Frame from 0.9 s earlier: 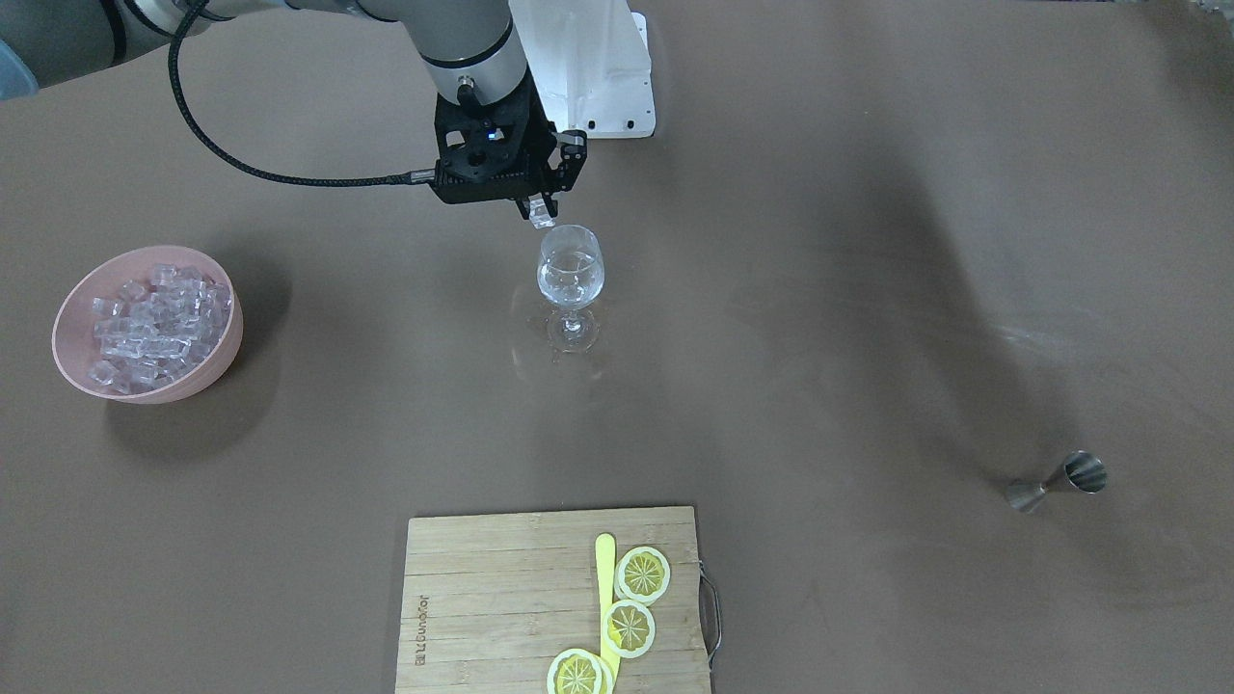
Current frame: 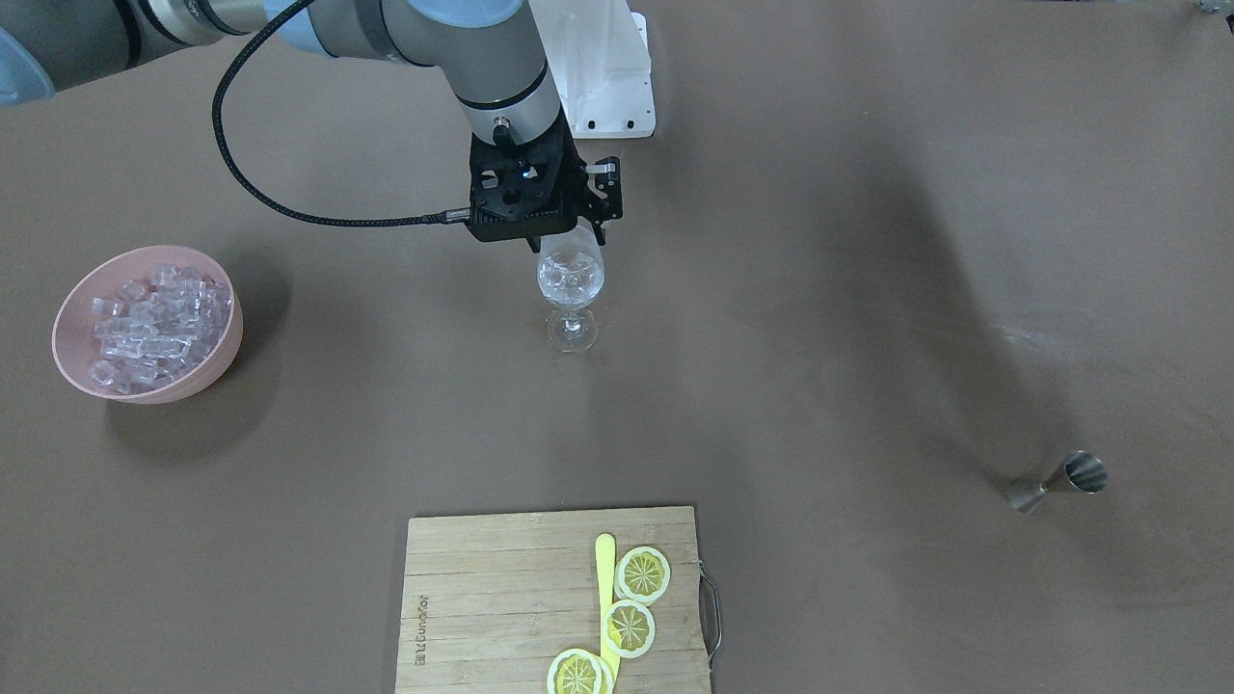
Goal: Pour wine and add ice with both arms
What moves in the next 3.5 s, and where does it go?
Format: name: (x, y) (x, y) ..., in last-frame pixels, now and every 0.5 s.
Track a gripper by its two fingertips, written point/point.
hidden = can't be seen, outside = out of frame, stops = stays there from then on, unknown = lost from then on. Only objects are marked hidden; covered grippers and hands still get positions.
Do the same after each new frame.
robot's right gripper: (599, 252)/(546, 257) (520, 247)/(437, 259) (281, 280)/(188, 301) (34, 291)/outside outside outside outside outside

